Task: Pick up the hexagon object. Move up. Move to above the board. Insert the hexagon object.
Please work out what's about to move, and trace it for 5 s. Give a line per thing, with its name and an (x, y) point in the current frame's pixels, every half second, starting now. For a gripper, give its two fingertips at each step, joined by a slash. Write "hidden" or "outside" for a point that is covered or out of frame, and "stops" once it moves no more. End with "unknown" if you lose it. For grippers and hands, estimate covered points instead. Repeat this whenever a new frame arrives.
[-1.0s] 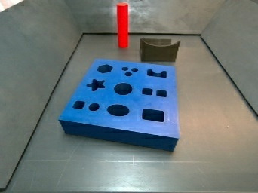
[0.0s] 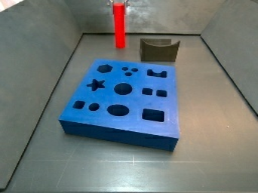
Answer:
red hexagonal peg: (119, 26) (121, 24) (123, 19) (124, 5) (135, 0) (144, 0) (138, 0) (135, 0) (131, 0) (127, 0) (120, 0)
gripper: (125, 14)/(115, 14) (127, 12)/(117, 12) (128, 8)/(118, 8) outside outside outside outside outside outside outside outside

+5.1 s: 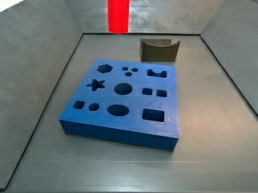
red hexagonal peg: (119, 0) (107, 0) (106, 26) (105, 37) (104, 39) (103, 38) (103, 41) (102, 50) (103, 51) (105, 51) (106, 52)
blue board with shaped holes: (123, 102) (123, 102) (123, 102) (123, 102) (123, 102) (123, 102) (124, 103) (123, 103) (122, 104) (122, 105) (121, 107)
gripper: outside outside (117, 3)/(100, 1) (115, 24)/(99, 23) (113, 23)/(98, 21) (113, 23)/(98, 22) (112, 28)/(97, 26) (111, 37)/(97, 35) (112, 38)/(98, 36) (116, 39)/(103, 36) (116, 41)/(102, 38)

